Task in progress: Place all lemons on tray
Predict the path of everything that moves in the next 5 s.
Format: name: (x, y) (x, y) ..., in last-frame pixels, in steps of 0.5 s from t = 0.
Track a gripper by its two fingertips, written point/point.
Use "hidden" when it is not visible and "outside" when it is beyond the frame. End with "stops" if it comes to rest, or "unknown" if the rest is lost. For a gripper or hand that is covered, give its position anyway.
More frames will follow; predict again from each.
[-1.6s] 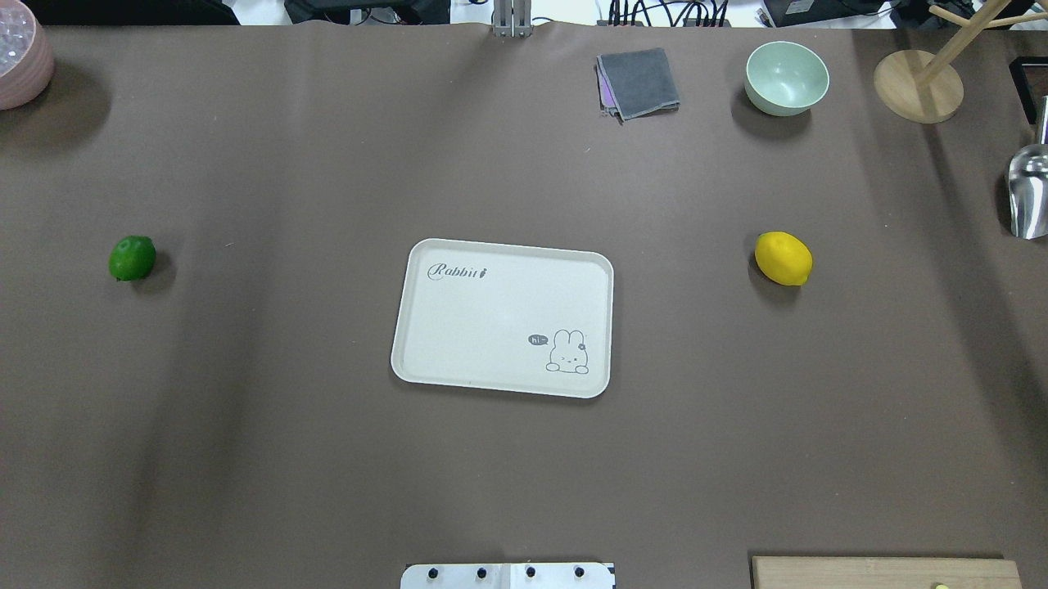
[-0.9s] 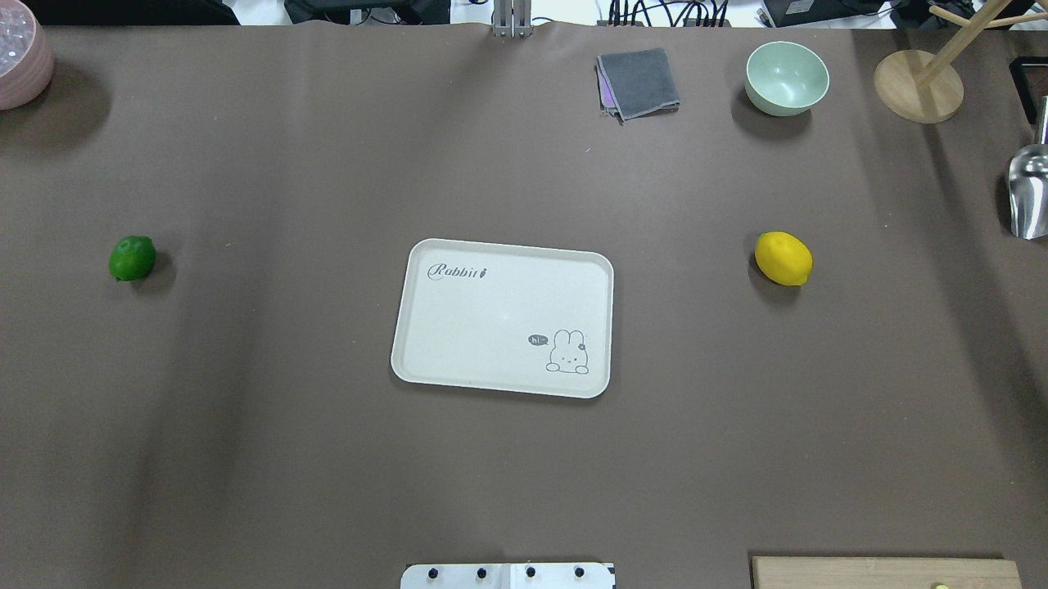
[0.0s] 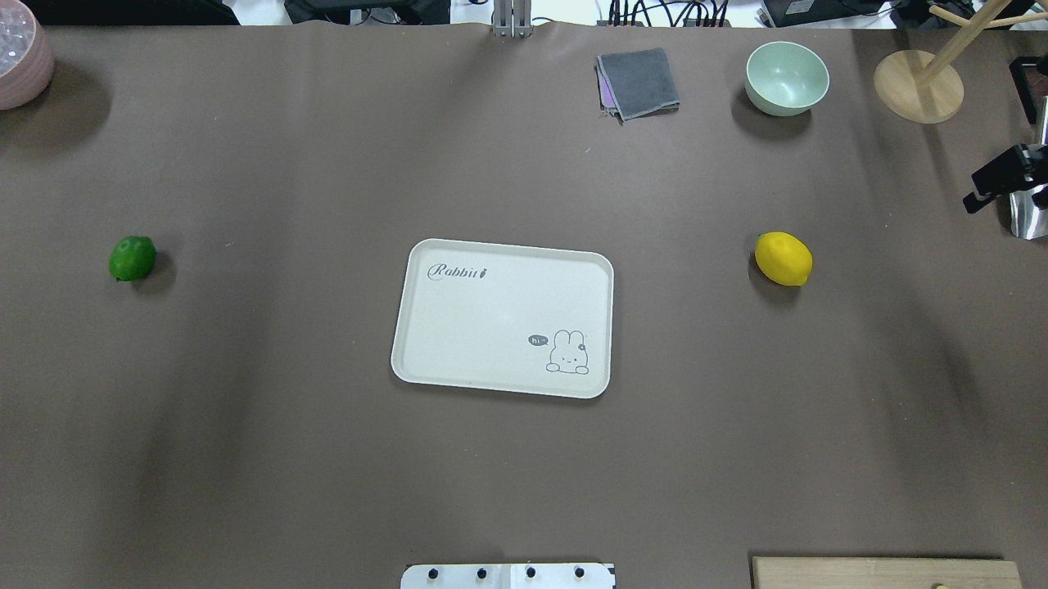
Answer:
green lime: (133, 259) (133, 259) (133, 259) (133, 259) (133, 259) (133, 259) (137, 261) (145, 257) (200, 250) (314, 260) (431, 293)
yellow lemon: (783, 259) (783, 259) (783, 259) (783, 259) (783, 259) (783, 259) (786, 260) (784, 255) (761, 235) (718, 214) (680, 215)
robot's left gripper: outside outside (80, 205)/(137, 216) (97, 212)/(150, 223) (107, 219)/(160, 229) (121, 248)/(173, 258) (123, 263)/(174, 270) (135, 270)/(167, 273) (170, 251)/(203, 254) (317, 267)/(345, 272) (434, 295)/(461, 303)
robot's right gripper: (976, 205)/(1041, 202) (874, 218)/(933, 208) (807, 235)/(860, 221) (787, 253)/(837, 237) (776, 248)/(823, 231) (768, 254)/(814, 235) (766, 259)/(811, 240) (770, 259)/(803, 246) (744, 236)/(776, 222) (700, 213)/(729, 197) (655, 220)/(681, 202)

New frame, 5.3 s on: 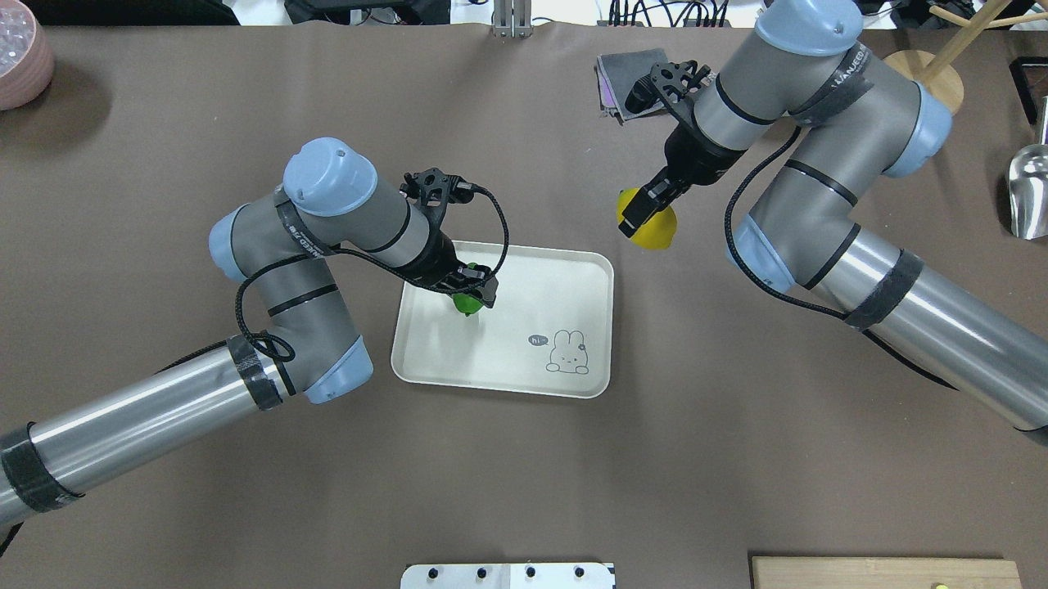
yellow lemon: (647, 219) (614, 240) (592, 265) (584, 274) (575, 284) (569, 294) stops
robot's left gripper: (458, 295)/(486, 302) (459, 303)/(488, 309) (408, 308)/(462, 315) (311, 251)/(375, 258) (127, 141)/(197, 165) outside outside outside outside stops
robot's right gripper: (632, 226)/(658, 206) (599, 247)/(623, 224) (581, 273)/(604, 248) (572, 296)/(595, 270) (568, 283)/(600, 248) (611, 211)/(647, 180) (723, 206)/(764, 179) (863, 182)/(912, 161) (1016, 176)/outside outside outside

